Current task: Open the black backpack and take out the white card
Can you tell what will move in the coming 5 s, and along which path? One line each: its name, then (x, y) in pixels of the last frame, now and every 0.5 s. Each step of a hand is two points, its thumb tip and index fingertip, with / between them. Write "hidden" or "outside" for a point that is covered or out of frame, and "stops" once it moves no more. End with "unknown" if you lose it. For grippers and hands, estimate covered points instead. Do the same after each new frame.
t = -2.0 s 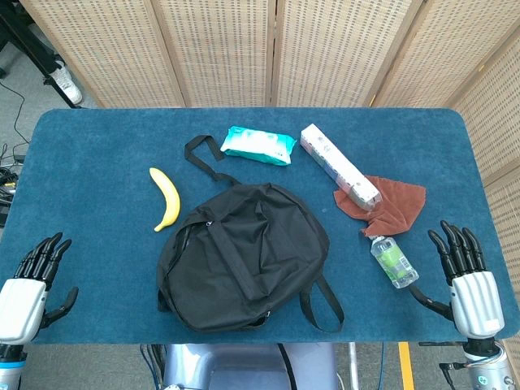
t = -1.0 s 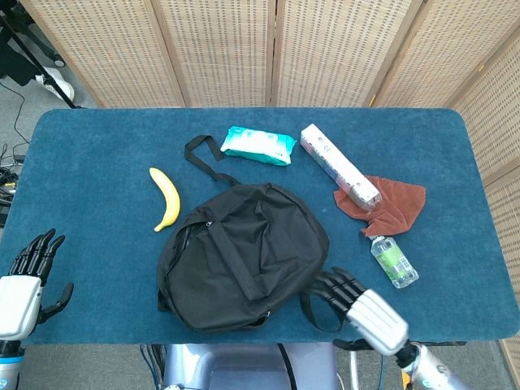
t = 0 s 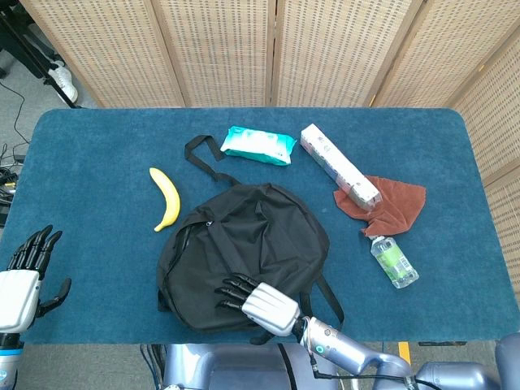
black backpack: (243, 256) (243, 255) (243, 254) (244, 254) (244, 253) (245, 253) (245, 253) (245, 251) (245, 245) stops
white card with yellow edge: hidden hidden hidden (241, 268) (242, 267) (243, 267) (243, 268) (244, 266) (246, 261) (247, 260) (248, 257)
left robot hand: (68, 280)/(61, 232) (68, 279)/(61, 232) (88, 283)/(87, 240) (135, 291)/(151, 260) (173, 296)/(191, 267) (195, 291)/(211, 262) (214, 292)/(227, 262) (226, 293)/(238, 263) (233, 290)/(246, 260) (237, 285)/(250, 256) (242, 278)/(254, 250)
right robot hand: (251, 341)/(217, 305) (239, 317)/(220, 294) (243, 288)/(232, 270) (260, 260)/(251, 237) (269, 252)/(260, 229) (269, 253)/(260, 230) (268, 255)/(259, 232) (264, 250)/(254, 227) (257, 237)/(247, 216) (258, 236)/(248, 214) (261, 237)/(251, 215)

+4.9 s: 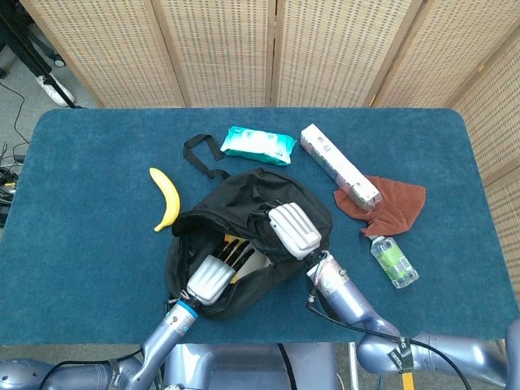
white card with yellow edge: (248, 258) (248, 255) (249, 252) (249, 247) (249, 246) (247, 246) (231, 249) (195, 241) (151, 232) (118, 214) (124, 195)
left robot hand: (241, 279)/(254, 251) (242, 274)/(253, 246) (243, 270)/(253, 243) (244, 263)/(251, 241) (241, 259)/(249, 243) (229, 256)/(239, 244) (205, 249)/(215, 243) (165, 234)/(176, 228) (124, 218)/(134, 211) (102, 206)/(104, 182) (107, 197)/(98, 148)
right robot hand: (261, 236)/(251, 214) (261, 237)/(252, 215) (263, 236)/(253, 214) (263, 236)/(253, 214) (264, 236)/(254, 213) (266, 234)/(258, 211) (270, 232)/(262, 209) (274, 232)/(266, 209) (276, 232)/(268, 209) (277, 232)/(269, 209) (280, 245)/(267, 213)

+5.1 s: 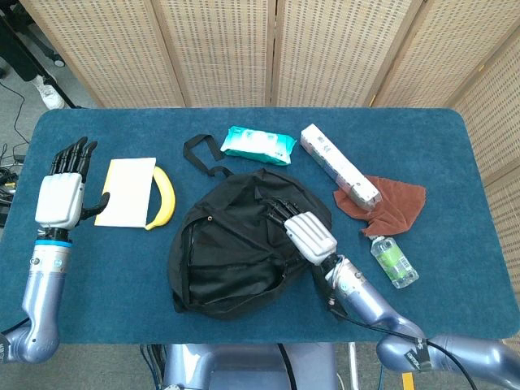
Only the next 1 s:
left robot hand: (107, 194)/(95, 143) (98, 226)/(91, 176) (78, 266)/(67, 218)
right robot hand: (280, 251)/(266, 214) (343, 252)/(320, 209) (405, 251)/(406, 203)

